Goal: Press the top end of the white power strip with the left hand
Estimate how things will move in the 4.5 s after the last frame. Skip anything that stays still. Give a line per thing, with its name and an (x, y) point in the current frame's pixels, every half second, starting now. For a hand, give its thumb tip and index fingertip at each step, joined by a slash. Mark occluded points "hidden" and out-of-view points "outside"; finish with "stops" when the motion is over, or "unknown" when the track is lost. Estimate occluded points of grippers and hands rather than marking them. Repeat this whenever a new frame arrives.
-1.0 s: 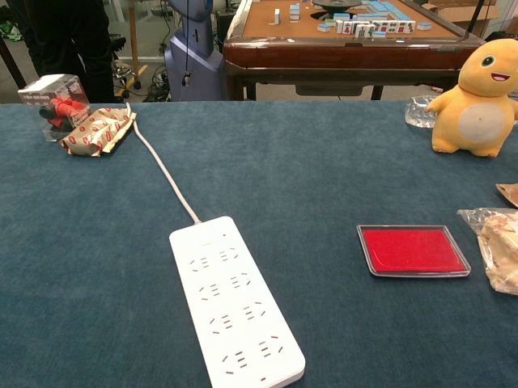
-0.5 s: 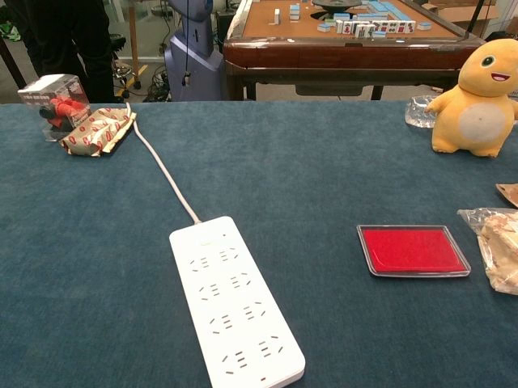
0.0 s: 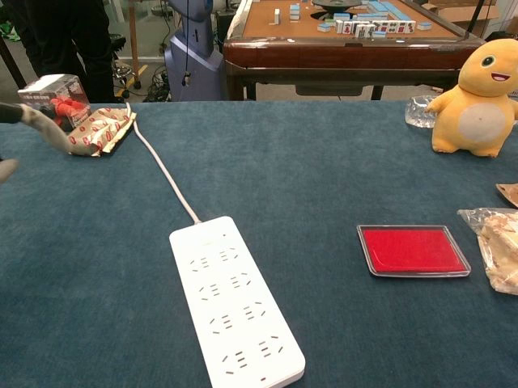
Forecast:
silver and black robot hand: (16, 162)/(94, 150) (137, 194)/(185, 193) (176, 213)/(218, 215) (180, 230)/(217, 233) (169, 232)/(205, 236) (167, 235)/(203, 238) (169, 239)/(204, 242) (161, 223)/(199, 225) (73, 166)/(122, 156) outside

